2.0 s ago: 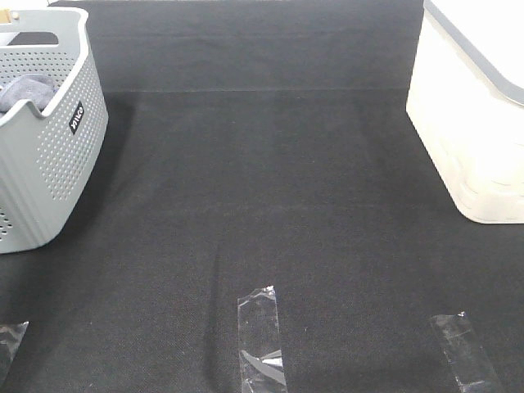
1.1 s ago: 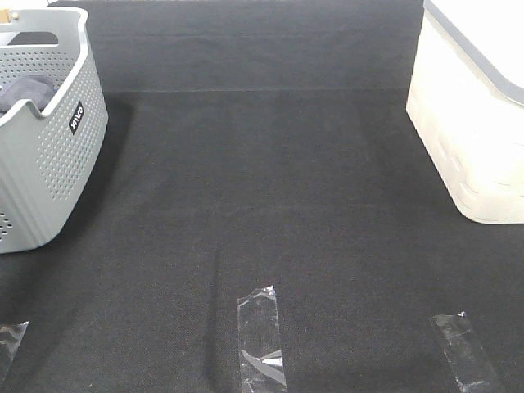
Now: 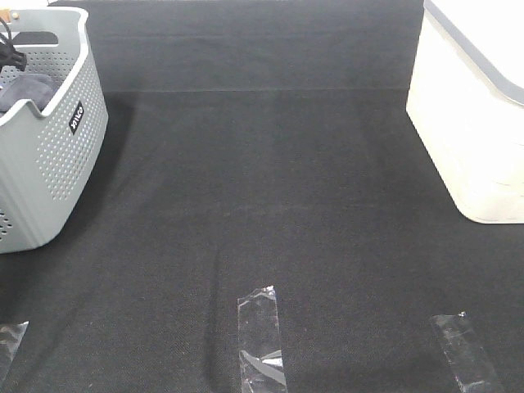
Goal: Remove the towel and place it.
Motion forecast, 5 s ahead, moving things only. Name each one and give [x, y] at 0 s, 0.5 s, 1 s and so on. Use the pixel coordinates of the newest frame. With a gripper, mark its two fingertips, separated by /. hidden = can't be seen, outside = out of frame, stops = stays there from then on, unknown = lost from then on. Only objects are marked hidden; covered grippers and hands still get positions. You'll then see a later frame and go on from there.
grey towel: [23, 95] [23, 95] [23, 96] [23, 94] [20, 82] [27, 55] [34, 46] [81, 42] [153, 61] [180, 71] [187, 68]
right gripper: outside outside outside outside outside outside outside outside [445, 156]/[450, 148] [361, 99]/[367, 89] [331, 97]/[338, 86]

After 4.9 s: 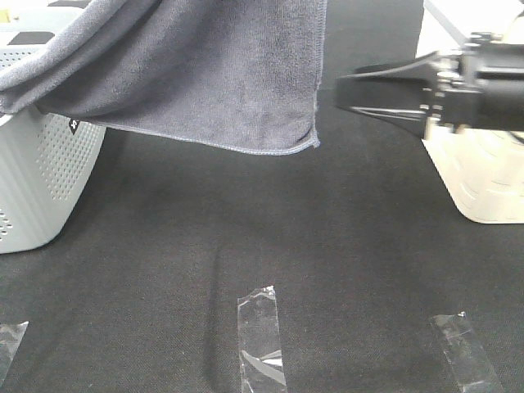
grey towel: [187, 69] [191, 67] [195, 66] [196, 65] [205, 61] [224, 56] [177, 50] [207, 69] [261, 91] [256, 100] [251, 109]
right gripper: [336, 95]/[342, 84] [302, 113]/[313, 99] [289, 120]/[298, 110] [292, 117]/[297, 113] outside outside outside outside outside outside outside

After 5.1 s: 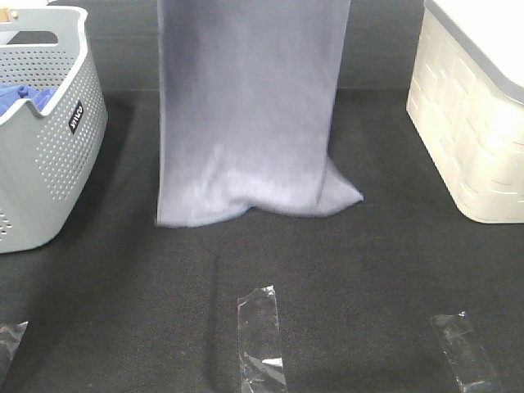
grey towel: [251, 111] [264, 86] [277, 62] [278, 66] [285, 78] [293, 98] [282, 133] [271, 180] [270, 217] [271, 251] [272, 280]
left gripper: outside outside outside [157, 27]/[165, 27] [167, 39]/[174, 39] [178, 67]/[185, 67] [148, 132]/[157, 132] [113, 225]/[125, 224] outside outside outside
right gripper: outside outside outside outside [377, 36]/[383, 38] [377, 72]/[383, 73] [370, 111]/[377, 113] [403, 191]/[413, 192] [424, 261]/[437, 264] [439, 327]/[456, 333] [449, 371]/[469, 378]

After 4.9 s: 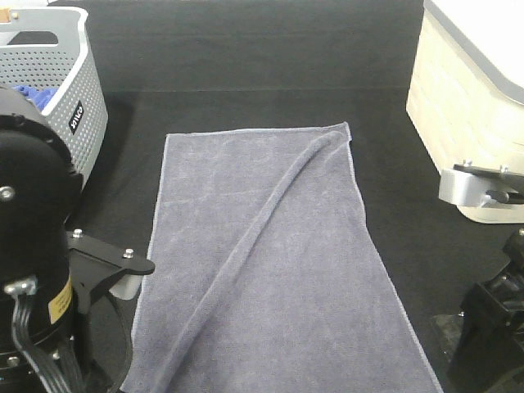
grey towel: [272, 280] [272, 280] [272, 280] [272, 280] [272, 280] [272, 280] [272, 280] [272, 280] [272, 280] [268, 278] [263, 274]
left gripper: outside outside outside [102, 88]/[172, 93] [133, 100]/[181, 99] [159, 120]/[199, 119] [153, 132]/[189, 130] [147, 147]/[180, 146] [157, 153]/[174, 153] [161, 143]/[168, 143] [157, 128]/[164, 128]
right gripper: [453, 385]/[473, 391] [426, 280]/[445, 284] [398, 174]/[416, 176] [365, 86]/[393, 88] [330, 80]/[355, 79] [324, 105]/[347, 103] [323, 110]/[346, 108] [323, 110]/[346, 108] [324, 111]/[347, 109] [321, 113]/[344, 111] [316, 115]/[340, 113]

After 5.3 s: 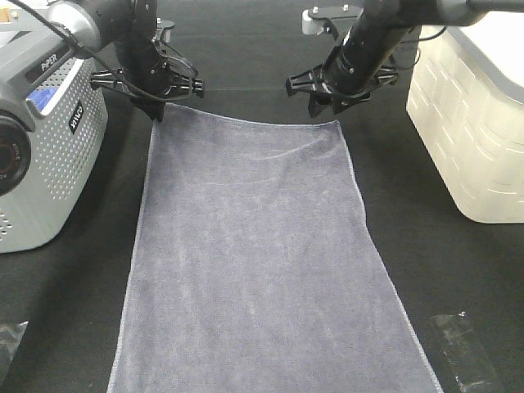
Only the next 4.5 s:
grey towel: [260, 272] [260, 272] [260, 272] [260, 272] [260, 272] [260, 272] [260, 269] [261, 261] [262, 252] [264, 242]
left gripper: [156, 120]/[161, 120] [156, 120]/[161, 120] [156, 120]/[161, 120] [156, 120]/[161, 120] [156, 120]/[161, 120] [156, 120]/[161, 120] [156, 120]/[161, 120] [159, 106]/[165, 106] [165, 88]/[170, 88] [170, 70]/[176, 70]
right gripper: [313, 116]/[337, 114] [311, 132]/[334, 128] [312, 142]/[334, 136] [316, 132]/[341, 126] [322, 125]/[343, 121] [327, 134]/[337, 133] [332, 129]/[339, 129] [335, 109]/[341, 109] [336, 87]/[343, 86] [338, 64]/[345, 64]

